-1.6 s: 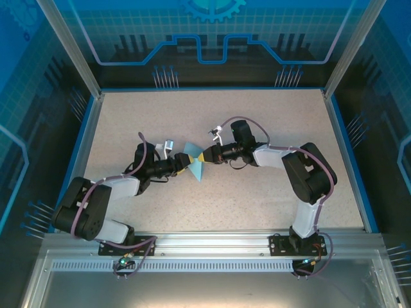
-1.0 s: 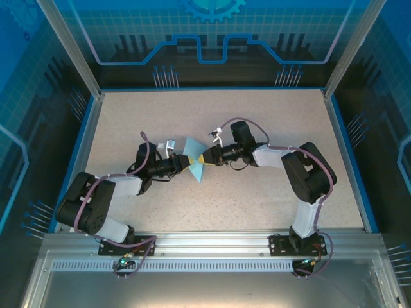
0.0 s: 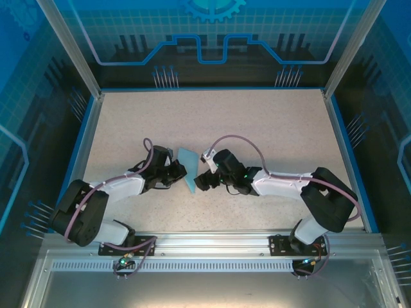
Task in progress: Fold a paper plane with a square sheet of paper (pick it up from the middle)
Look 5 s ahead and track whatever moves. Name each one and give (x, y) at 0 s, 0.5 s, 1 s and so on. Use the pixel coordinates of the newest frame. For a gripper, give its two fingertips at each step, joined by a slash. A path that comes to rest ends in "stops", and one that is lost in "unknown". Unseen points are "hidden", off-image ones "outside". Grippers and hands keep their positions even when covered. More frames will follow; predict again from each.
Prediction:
light blue folded paper: (187, 167) (185, 167) (182, 167) (180, 168) (178, 169) (176, 170) (176, 171) (175, 173) stops
robot's left gripper: (185, 173)/(185, 173) (182, 175)/(182, 175) (181, 177)/(181, 176) (180, 176)/(183, 174) (178, 174)/(179, 173) (178, 174)/(179, 174) (178, 175)/(179, 175) (178, 175)/(179, 174) (169, 174)/(175, 169) (170, 171)/(171, 170) (168, 174)/(172, 171)
robot's right gripper: (197, 178)/(211, 167) (191, 193)/(197, 181) (186, 192)/(190, 183) (188, 188)/(189, 185) (192, 190)/(193, 187) (186, 188)/(189, 180) (185, 188)/(187, 182) (185, 185)/(187, 182) (186, 184)/(187, 182) (183, 185)/(185, 181) (182, 182)/(182, 181)

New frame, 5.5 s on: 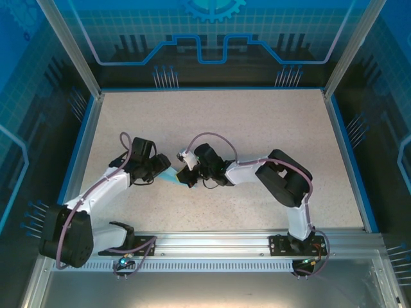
light blue folded paper: (172, 176) (171, 177) (171, 175) (172, 174) (174, 172) (176, 171) (177, 169) stops
robot's left gripper: (156, 172)/(166, 164) (153, 176)/(165, 167) (157, 177)/(167, 170) (162, 175)/(170, 169) (166, 174)/(171, 171) (170, 175)/(173, 172) (173, 174)/(175, 172) (174, 173)/(176, 172) (175, 174)/(177, 173) (175, 170)/(177, 168) (175, 170)/(177, 169)

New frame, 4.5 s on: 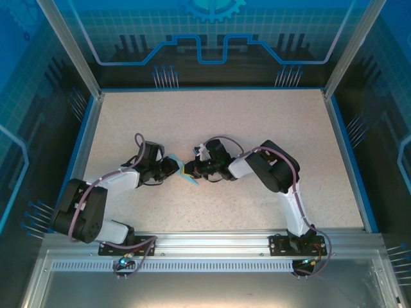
robot's right gripper: (182, 173)/(182, 173) (182, 173)/(182, 173) (182, 173)/(182, 173) (182, 173)/(182, 173) (182, 173)/(182, 173) (189, 172)/(191, 173) (191, 172)/(196, 172) (189, 175)/(196, 173) (184, 174)/(191, 171) (184, 177)/(187, 175) (182, 174)/(182, 174)

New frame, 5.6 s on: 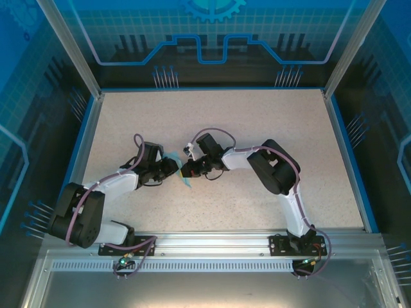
robot's left gripper: (174, 169)/(176, 168) (174, 173)/(176, 171) (175, 171)/(177, 170) (176, 171)/(177, 170) (176, 171)/(177, 170) (177, 170)/(177, 170) (177, 169)/(177, 169) (177, 169)/(180, 167) (180, 170)/(183, 168) stops

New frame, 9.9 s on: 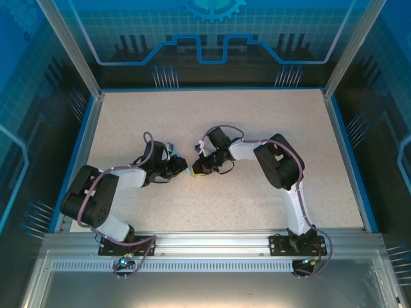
robot's left gripper: (186, 167)/(187, 166) (186, 169)/(187, 169) (186, 170)/(187, 170) (187, 170)/(187, 169) (187, 169)/(187, 169) (187, 169)/(187, 169) (187, 169)/(187, 169) (187, 169)/(187, 169) (187, 169)/(188, 168) (181, 158)/(183, 157) (178, 156)/(180, 155)

